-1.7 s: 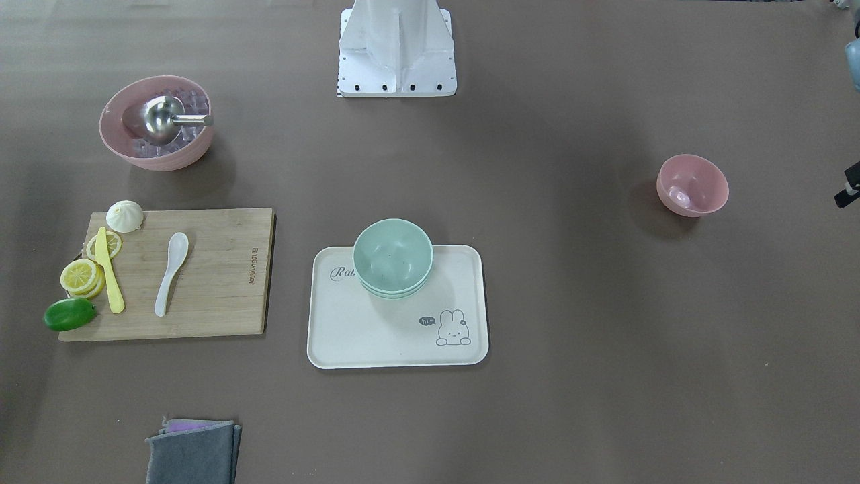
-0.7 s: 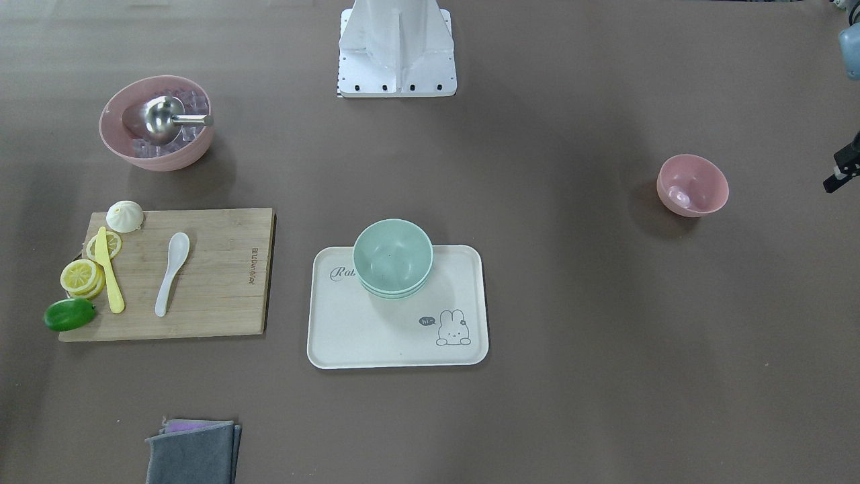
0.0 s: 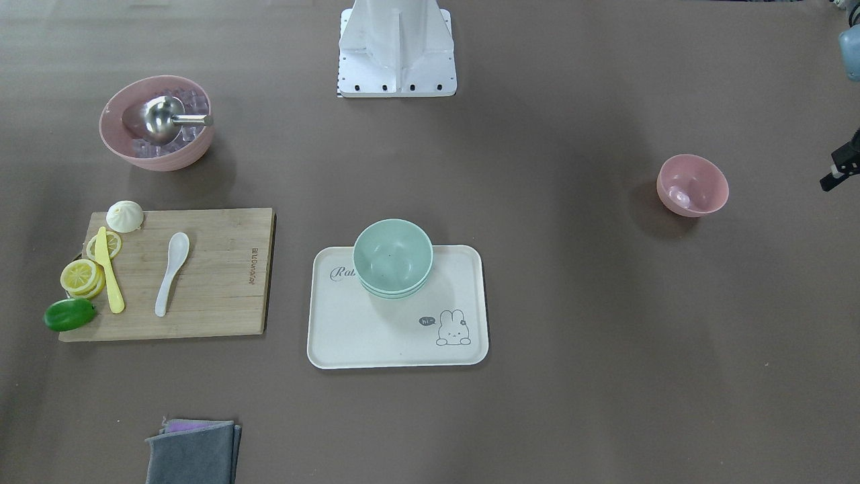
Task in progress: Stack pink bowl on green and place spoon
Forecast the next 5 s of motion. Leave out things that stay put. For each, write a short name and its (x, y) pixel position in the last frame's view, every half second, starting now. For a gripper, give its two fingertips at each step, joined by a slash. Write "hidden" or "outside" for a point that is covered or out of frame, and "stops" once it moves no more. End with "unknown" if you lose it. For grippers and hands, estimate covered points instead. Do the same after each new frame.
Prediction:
small pink bowl: (692, 186) (692, 186) (692, 186) (692, 186) (692, 186) (692, 186) (692, 186) (657, 196) (562, 225) (466, 253) (426, 254)
robot's left gripper: outside/(828, 189) outside/(825, 193) (857, 210)/(806, 194) (846, 210)/(796, 196) (821, 213)/(774, 201) (756, 213)/(713, 204) (746, 200)/(713, 191) (722, 195)/(715, 193) (653, 234)/(652, 234) (516, 253)/(514, 253) (444, 253)/(442, 253)
robot's right gripper: outside outside (9, 317)/outside (36, 321)/outside (53, 324)/outside (104, 324)/(45, 332) (126, 322)/(68, 328) (138, 320)/(80, 327) (183, 317)/(127, 321) (195, 309)/(141, 311) (197, 306)/(144, 308)

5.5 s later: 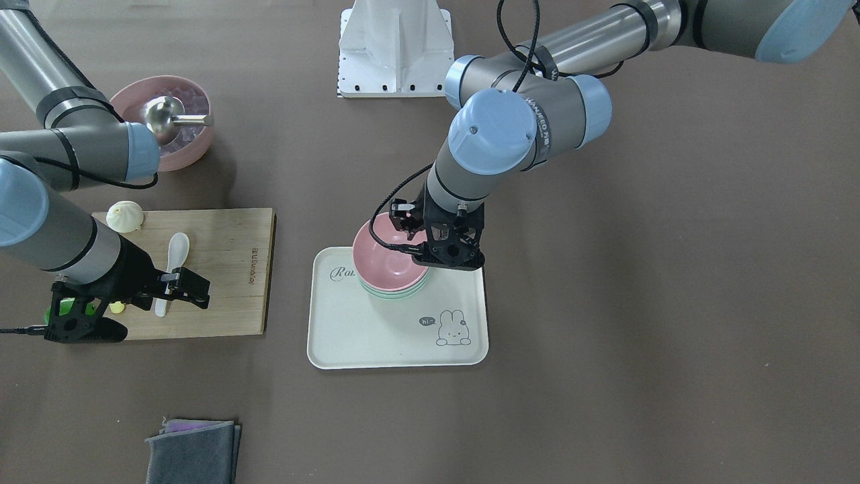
white spoon: (172, 270) (172, 270) (174, 271) (180, 273) (228, 276) (336, 281) (392, 280) (388, 273) (384, 266) stops
robot's left gripper: (433, 238)/(415, 236) (499, 240)/(445, 233) (510, 239)/(455, 233) (515, 238)/(460, 232) (541, 231)/(487, 225) (595, 219)/(544, 210) (600, 216)/(550, 207) (641, 224)/(589, 215) (780, 229)/(726, 214) (851, 222)/(796, 206) (857, 222)/(802, 206)
robot's right gripper: (204, 304)/(152, 305) (197, 295)/(149, 294) (185, 290)/(151, 286) (172, 288)/(163, 287) (230, 302)/(221, 301) (366, 314)/(357, 310) (387, 305)/(365, 298) (221, 313)/(173, 305) (9, 307)/outside outside outside

